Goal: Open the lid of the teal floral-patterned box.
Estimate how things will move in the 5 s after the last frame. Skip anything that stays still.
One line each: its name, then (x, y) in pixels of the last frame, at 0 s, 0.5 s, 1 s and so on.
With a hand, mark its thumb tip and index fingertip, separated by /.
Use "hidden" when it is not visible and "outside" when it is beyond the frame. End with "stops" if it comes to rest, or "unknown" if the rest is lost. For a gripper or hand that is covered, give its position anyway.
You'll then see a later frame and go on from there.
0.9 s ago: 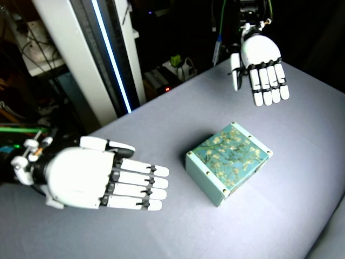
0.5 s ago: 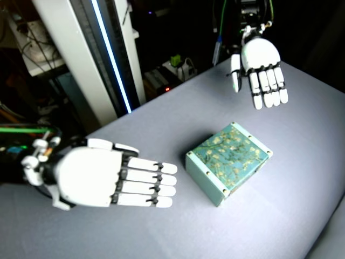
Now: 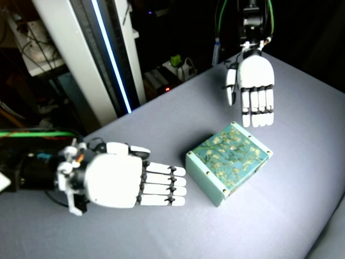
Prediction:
teal floral-patterned box: (227, 162) (227, 162) (229, 162) (236, 161) (240, 161) (232, 163) (231, 163) (231, 163) (235, 164) (233, 160) (229, 162)
left robot hand: (149, 153)/(185, 172) (153, 152)/(188, 169) (157, 146)/(194, 167) (163, 135)/(205, 165) (171, 135)/(218, 164) (170, 143)/(216, 179) (164, 141)/(207, 175) (159, 140)/(198, 171) (160, 136)/(201, 169) (170, 132)/(215, 169) (180, 141)/(227, 185)
right robot hand: (231, 105)/(246, 127) (223, 109)/(239, 131) (225, 109)/(243, 131) (231, 107)/(253, 127) (239, 104)/(266, 122) (239, 107)/(269, 126) (235, 109)/(259, 130) (232, 111)/(250, 133) (233, 110)/(252, 133) (241, 109)/(267, 128) (244, 111)/(278, 129)

